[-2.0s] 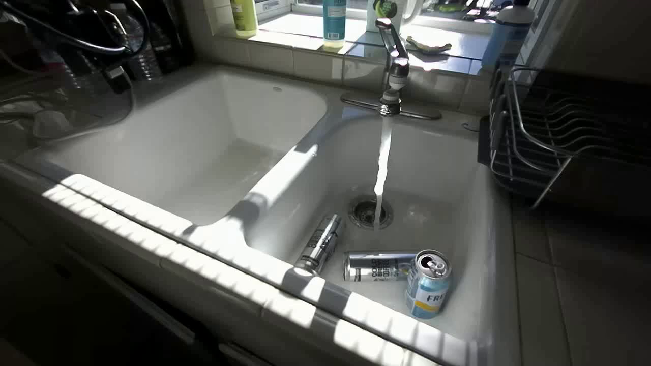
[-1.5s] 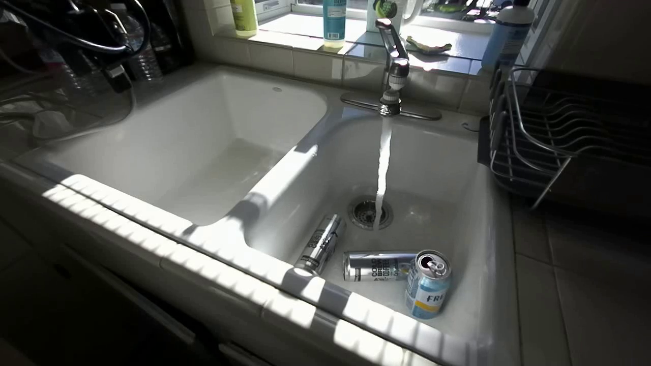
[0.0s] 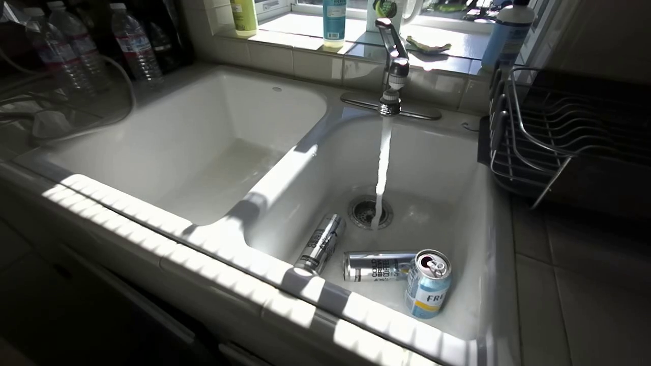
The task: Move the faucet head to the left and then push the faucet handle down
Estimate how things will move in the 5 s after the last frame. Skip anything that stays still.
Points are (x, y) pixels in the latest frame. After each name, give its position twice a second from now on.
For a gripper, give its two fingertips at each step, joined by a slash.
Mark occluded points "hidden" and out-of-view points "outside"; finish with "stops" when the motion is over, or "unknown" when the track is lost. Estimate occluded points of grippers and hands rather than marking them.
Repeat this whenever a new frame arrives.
chrome faucet spout: (393, 88) (393, 88) (393, 88) (393, 88) (393, 88) (393, 88) (392, 87) (390, 86) (381, 84) (371, 81) (359, 77)
gripper: outside outside (423, 32)/(356, 26) (431, 55)/(367, 38) (432, 62)/(374, 47) (415, 67)/(363, 53) (407, 80)/(356, 65) (405, 80)/(355, 65) (396, 79)/(348, 64) (374, 85)/(331, 69) (355, 86)/(316, 73)

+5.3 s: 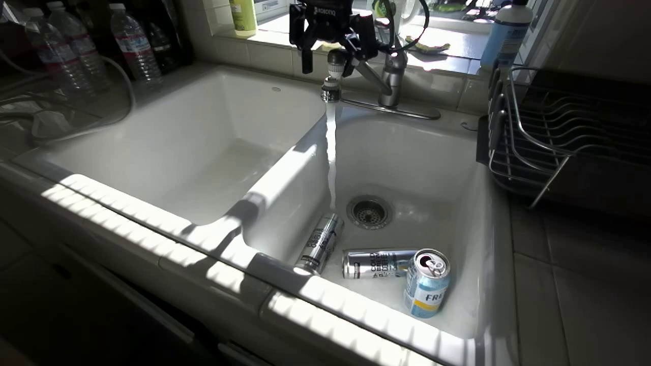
chrome faucet spout: (353, 74) (346, 69) (340, 64) (335, 60) (332, 57) stops
slim silver can: (319, 245) (329, 247) stops
gripper: (348, 85)/(310, 74) (336, 81)/(300, 72) (324, 78)/(291, 70) (314, 75)/(284, 67) (308, 70)/(281, 63) (305, 67)/(280, 59) (304, 65)/(280, 57) (302, 39)/(276, 32) outside outside outside

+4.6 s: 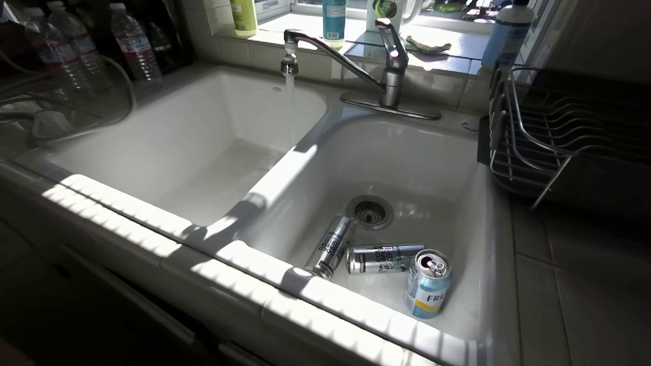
chrome faucet handle: (393, 44) (393, 44) (393, 44) (393, 44) (393, 44) (393, 44) (392, 46) (391, 48) (388, 53) stops
gripper: outside outside outside outside (392, 12)/(391, 12) (391, 26)/(390, 26) (391, 28)/(390, 27) (388, 33)/(387, 33) (381, 51)/(381, 51) stops

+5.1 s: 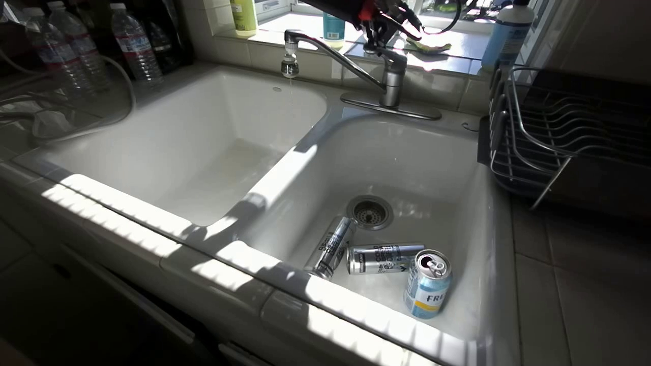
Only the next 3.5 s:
gripper: (381, 53)/(375, 50) (380, 50)/(378, 49) (385, 35)/(385, 35) (373, 17)/(373, 16) outside outside outside (229, 8)/outside

